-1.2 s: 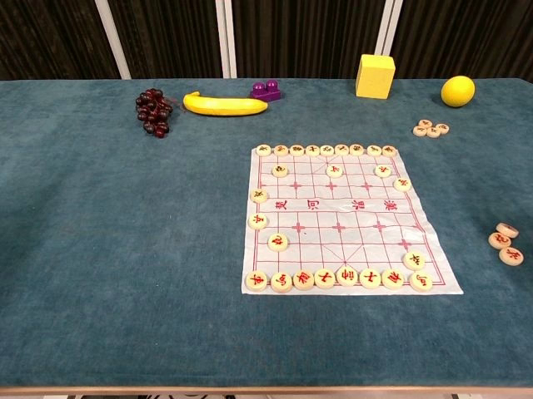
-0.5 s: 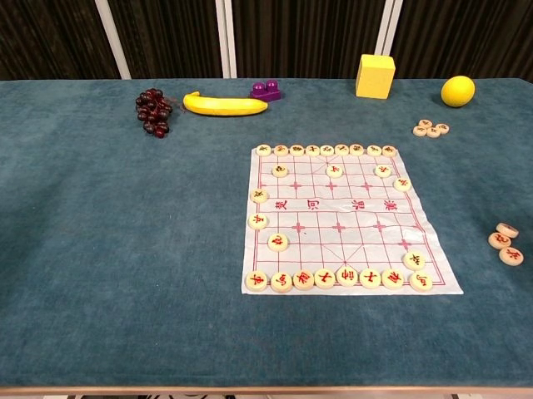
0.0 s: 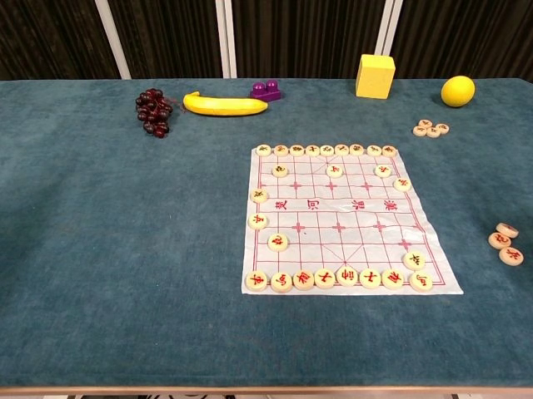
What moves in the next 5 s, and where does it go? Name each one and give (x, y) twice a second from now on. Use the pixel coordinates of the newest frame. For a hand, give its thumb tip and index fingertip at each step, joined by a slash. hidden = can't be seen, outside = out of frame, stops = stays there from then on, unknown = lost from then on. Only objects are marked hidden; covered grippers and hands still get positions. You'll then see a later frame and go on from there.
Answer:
right robot hand: outside outside (515, 148)/(493, 96) (437, 176)/(411, 133) (417, 186)/(400, 155) (409, 189)/(398, 166) (405, 190)/(396, 173) (404, 192)/(397, 176) (405, 192)/(399, 176) (405, 192)/(400, 177) (403, 182)/(399, 167)

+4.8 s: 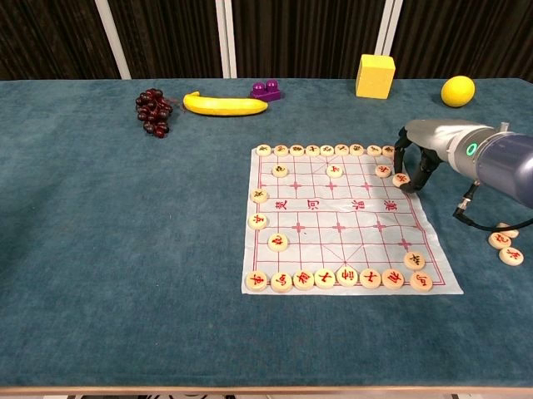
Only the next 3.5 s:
round wooden chess piece with red character: (401, 180) (403, 165) (402, 170) stops
right robot hand: (402, 188)/(398, 173) (404, 172)/(401, 157) (403, 177)/(400, 163) (402, 179)/(398, 164) (404, 175)/(398, 158) (429, 155)/(420, 127) (514, 118)/(502, 48) outside

